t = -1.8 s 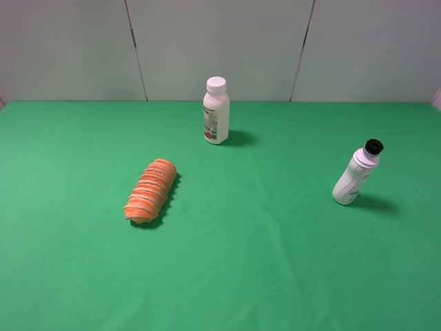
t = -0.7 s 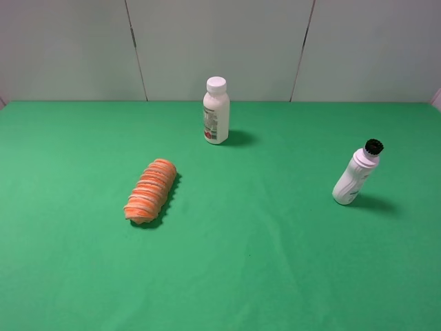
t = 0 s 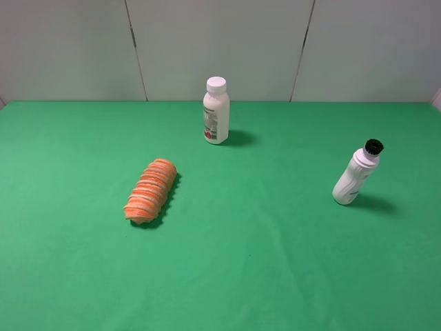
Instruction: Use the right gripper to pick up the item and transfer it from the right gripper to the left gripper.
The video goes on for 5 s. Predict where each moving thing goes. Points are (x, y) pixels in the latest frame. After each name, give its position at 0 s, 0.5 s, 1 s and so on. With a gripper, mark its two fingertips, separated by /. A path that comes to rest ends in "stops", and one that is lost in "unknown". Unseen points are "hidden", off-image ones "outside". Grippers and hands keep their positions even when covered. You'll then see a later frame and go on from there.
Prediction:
white bottle with black brush cap: (357, 174) (357, 174) (357, 174) (357, 174) (357, 174) (357, 174) (357, 174) (358, 174) (359, 174) (356, 170) (320, 141)
right gripper: outside outside outside outside (349, 130)/(409, 127) (347, 148)/(404, 147) (341, 160)/(396, 160) (345, 169)/(382, 169) (348, 175)/(373, 175) (345, 172)/(371, 173) (309, 137)/(331, 146)

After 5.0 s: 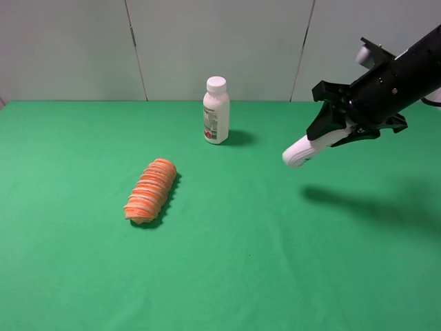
white bottle with black brush cap: (320, 141) (289, 137) (273, 132) (269, 126) (267, 122) stops
left gripper: outside outside outside outside outside outside (64, 119)/(88, 160) (124, 99)/(135, 151) (184, 102)/(187, 165) (221, 107)/(221, 174) (239, 102)/(239, 166)
right gripper: (309, 137)/(331, 146) (280, 129)/(298, 145) (266, 121)/(282, 141) (262, 113)/(279, 135) (259, 107)/(277, 131) stops

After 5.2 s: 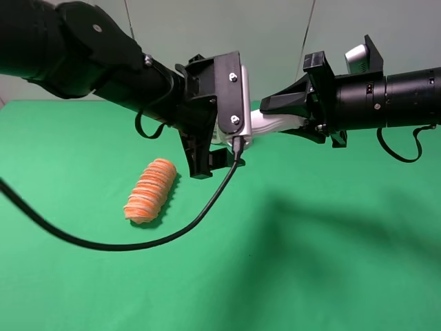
white bottle with black brush cap: (268, 123) (268, 123) (268, 123) (270, 127) (271, 127) (271, 128) stops
left gripper: (244, 100)/(245, 163) (263, 97)/(263, 157) (269, 109)/(269, 141) (271, 116)/(271, 141) stops
right gripper: (260, 108)/(278, 131) (260, 108)/(278, 131) (260, 108)/(278, 131) (261, 109)/(278, 133) (261, 99)/(281, 137) (261, 91)/(286, 138) (272, 71)/(308, 116) (321, 60)/(351, 97) (392, 89)/(409, 125) (431, 105)/(440, 141) outside

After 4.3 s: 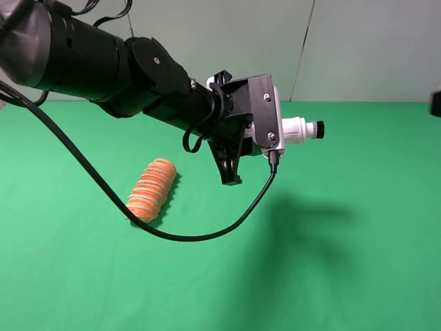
white bottle with black brush cap: (271, 131) (271, 131) (271, 131) (271, 131) (271, 129) (270, 124) (257, 107) (223, 92) (168, 103) (120, 122) (95, 135)
left gripper: (271, 118)/(271, 145) (271, 118)/(271, 145) (271, 118)/(271, 145) (271, 118)/(271, 145) (270, 117)/(270, 145) (263, 114)/(264, 142) (244, 102)/(252, 131) (204, 92)/(219, 118) (149, 107)/(163, 124) (102, 125)/(117, 138) (80, 137)/(96, 149)

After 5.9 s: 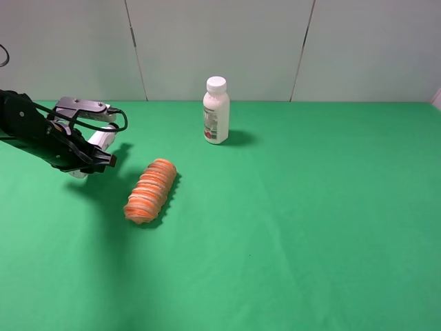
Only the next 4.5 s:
white bottle with black brush cap: (93, 150) (96, 158) (101, 163) (105, 165) stops
left gripper: (81, 153)/(97, 164) (78, 161)/(106, 170) (71, 148)/(111, 159) (54, 121)/(102, 135) (16, 95)/(45, 109) outside outside outside outside outside

